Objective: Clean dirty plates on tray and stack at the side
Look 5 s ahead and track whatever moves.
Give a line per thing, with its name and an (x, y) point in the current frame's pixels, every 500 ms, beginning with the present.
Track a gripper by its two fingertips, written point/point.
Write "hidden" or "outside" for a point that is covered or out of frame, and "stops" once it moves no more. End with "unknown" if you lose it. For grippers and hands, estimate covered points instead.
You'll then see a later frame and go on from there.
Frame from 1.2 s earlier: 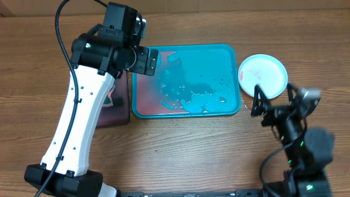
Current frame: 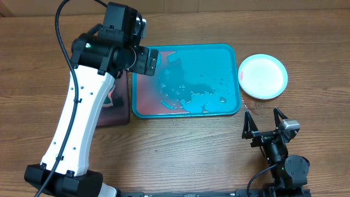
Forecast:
robot's left gripper: (120, 56)/(151, 62) (120, 56)/(151, 63) (119, 44)/(154, 52) (116, 95)/(146, 104) (116, 111)/(144, 120) (113, 113)/(141, 121) (106, 114)/(135, 119) stops

